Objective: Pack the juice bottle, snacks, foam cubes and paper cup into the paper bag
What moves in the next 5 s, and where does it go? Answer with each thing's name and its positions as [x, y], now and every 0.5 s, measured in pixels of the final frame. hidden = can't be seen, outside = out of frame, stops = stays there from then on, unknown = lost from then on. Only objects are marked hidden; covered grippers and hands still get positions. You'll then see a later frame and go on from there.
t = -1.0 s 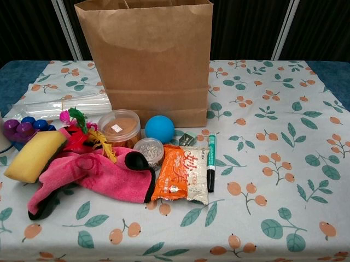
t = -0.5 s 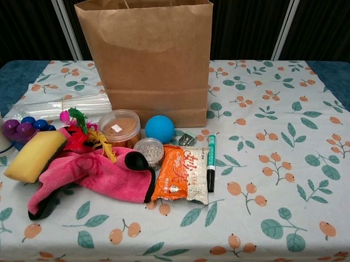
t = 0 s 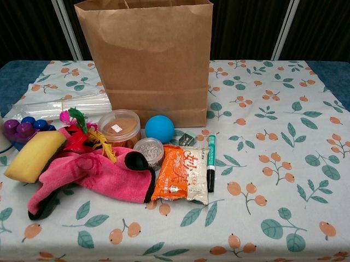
white paper cup: [1, 134] [1, 134] [1, 134] [1, 134] [2, 127] [1, 85] [1, 7] hidden hidden [139, 2] hidden

